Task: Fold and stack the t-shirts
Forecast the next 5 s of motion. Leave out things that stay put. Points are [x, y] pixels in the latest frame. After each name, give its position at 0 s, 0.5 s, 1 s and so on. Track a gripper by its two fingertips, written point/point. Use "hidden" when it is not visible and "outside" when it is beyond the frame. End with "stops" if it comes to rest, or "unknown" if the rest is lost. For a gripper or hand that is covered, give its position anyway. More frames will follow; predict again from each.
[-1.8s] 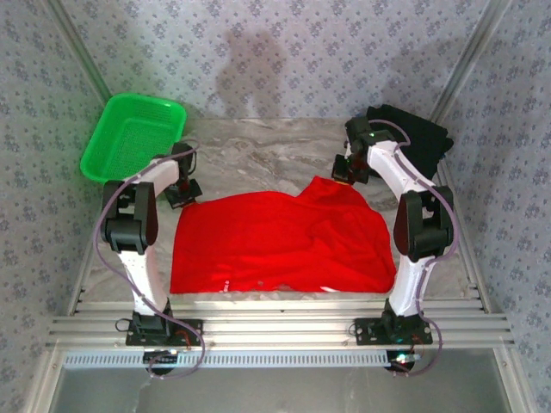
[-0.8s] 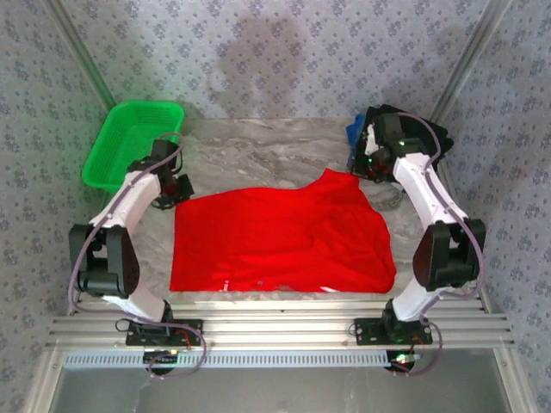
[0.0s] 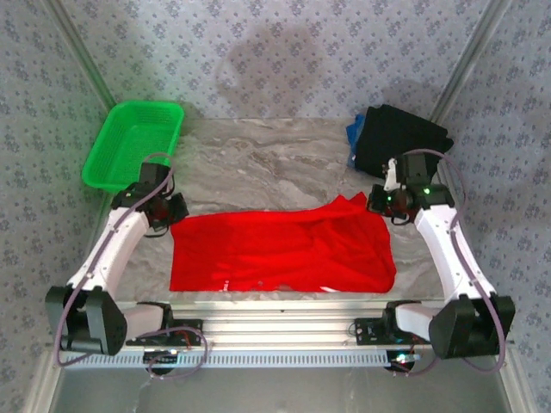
robot's left gripper: [178, 215]/[178, 215] [173, 231]/[173, 231] [172, 243]/[172, 243] [173, 191]/[173, 191] [172, 210]/[172, 210] [171, 237]/[171, 237] [172, 250]/[172, 250] [168, 230]/[191, 223] [230, 201]/[252, 195] [228, 199]/[250, 196] [201, 192]/[228, 189]
robot's right gripper: [371, 204]/[371, 204] [379, 222]/[380, 222] [381, 238]/[382, 239] [381, 235]/[381, 235] [380, 239]/[381, 239] [382, 259]/[383, 259] [381, 269]/[382, 269] [379, 247]/[392, 260] [336, 236]/[351, 241] [332, 247]/[345, 248] [338, 246]/[339, 246]

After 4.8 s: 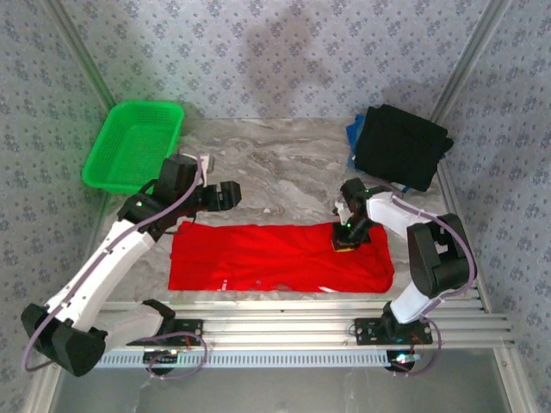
red t-shirt: [283, 256] [283, 256] [283, 256] [283, 256] [283, 256] [283, 256] [282, 254] [273, 241] [257, 223] stops
robot's left gripper: [211, 193]/[237, 191] [199, 197]/[226, 193] [203, 206]/[230, 202] [219, 210]/[245, 207] [221, 212]/[246, 210] [218, 214]/[243, 211] [218, 227]/[242, 223] [196, 245]/[214, 237] [185, 238]/[206, 225] [175, 204]/[198, 195] [192, 237]/[200, 234]
robot's right gripper: [337, 250]/[340, 250] [334, 250]/[335, 250] [323, 279]/[331, 280] [335, 256]/[344, 259] [328, 258]/[333, 260] [347, 290]/[353, 291] [346, 264]/[352, 267] [338, 227]/[343, 230] [311, 168]/[318, 172] [306, 144]/[320, 149] [309, 196]/[319, 199]

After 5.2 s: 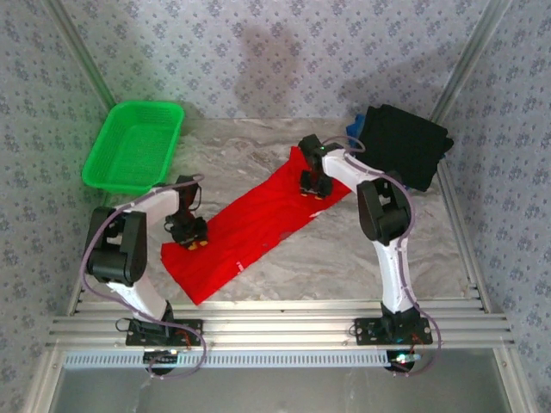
red t-shirt: [257, 223] [263, 216] [274, 205] [275, 205] [275, 205] [275, 205] [274, 205] [273, 204] [273, 195] [273, 181] [273, 174]
robot's left gripper: [197, 247]/[203, 245] [226, 255]/[230, 253] [257, 256]/[262, 253] [246, 249]/[258, 241] [229, 276]/[247, 263] [237, 273]/[252, 263] [248, 278]/[252, 276] [242, 280]/[243, 279] [249, 232]/[250, 232] [244, 196]/[244, 196] [242, 185]/[242, 185]
robot's right gripper: [308, 194]/[317, 196] [298, 169]/[307, 173] [283, 141]/[288, 148] [286, 123]/[295, 134] [295, 248]/[310, 257] [297, 277]/[313, 285] [285, 280]/[298, 284] [298, 287]/[299, 287] [292, 236]/[292, 236] [298, 196]/[299, 196] [297, 185]/[297, 185]

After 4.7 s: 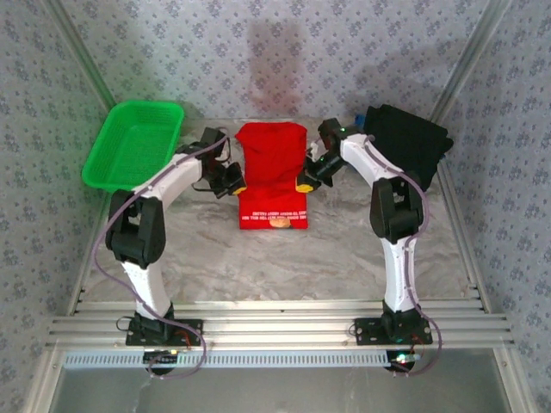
red t-shirt: [273, 176] [273, 173] [273, 171] [273, 171] [273, 171] [273, 171] [273, 171] [271, 184] [270, 198] [266, 198] [261, 188]
robot's left gripper: [243, 189]/[243, 189] [245, 180]/[245, 180] [235, 159]/[249, 149] [237, 181]/[239, 180] [248, 177]/[250, 176] [233, 171]/[248, 158] [240, 223]/[253, 209] [248, 212]/[256, 203] [250, 221]/[250, 221] [245, 251]/[245, 251] [239, 213]/[239, 213]
robot's right gripper: [298, 189]/[299, 189] [298, 183]/[298, 183] [300, 163]/[308, 170] [300, 174]/[301, 176] [289, 171]/[290, 172] [296, 161]/[305, 172] [291, 217]/[304, 228] [292, 210]/[301, 220] [302, 225]/[303, 226] [301, 250]/[302, 250] [290, 196]/[290, 196]

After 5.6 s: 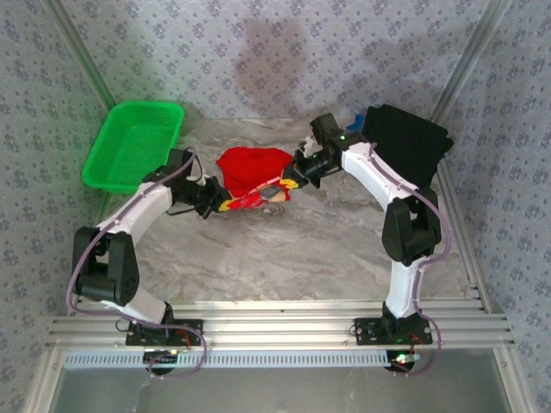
red t-shirt: [255, 177] [247, 205] [247, 215] [247, 215] [247, 214] [245, 206] [243, 202] [245, 209] [246, 212] [247, 216] [247, 218]
robot's left gripper: [233, 203]/[233, 203] [225, 250]/[226, 249] [207, 277]/[216, 261] [221, 282]/[229, 271] [228, 268]/[228, 268] [224, 246]/[224, 246] [222, 234]/[222, 234] [235, 274]/[238, 271] [234, 282]/[246, 271] [235, 287]/[248, 277] [230, 288]/[245, 278]
robot's right gripper: [282, 183]/[283, 183] [282, 246]/[282, 246] [283, 258]/[285, 260] [280, 259]/[282, 260] [281, 259]/[282, 260] [276, 244]/[277, 244] [270, 214]/[271, 214] [285, 249]/[286, 249] [286, 256]/[287, 256] stops

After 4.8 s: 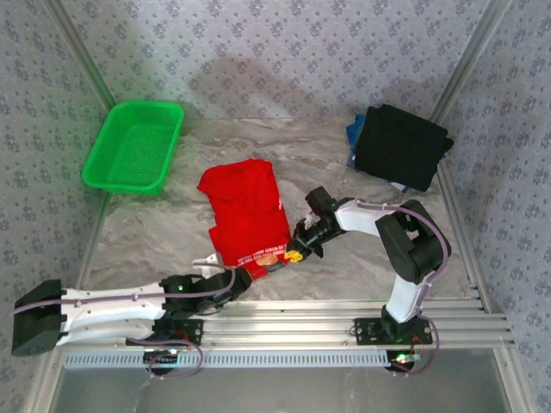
red t-shirt: [247, 218] [247, 218] [247, 218] [247, 212] [245, 202] [242, 192] [243, 189] [244, 184] [245, 179] [245, 172] [243, 166]
robot's left gripper: [232, 286]/[246, 277] [230, 283]/[243, 271] [230, 281]/[233, 276] [230, 259]/[230, 259] [218, 241]/[218, 241] [211, 217]/[211, 217] [208, 196]/[208, 196] [211, 182]/[211, 182] [211, 176]/[211, 176] [214, 164]/[214, 164] [212, 162]/[212, 162]
robot's right gripper: [286, 258]/[287, 258] [285, 258]/[286, 259] [285, 259]/[286, 259] [286, 258]/[287, 259] [276, 230]/[277, 230] [267, 199]/[268, 199] [265, 177]/[266, 178] [267, 166]/[267, 167] [264, 159]/[265, 160] [266, 157]/[267, 157] [272, 158]/[272, 158]

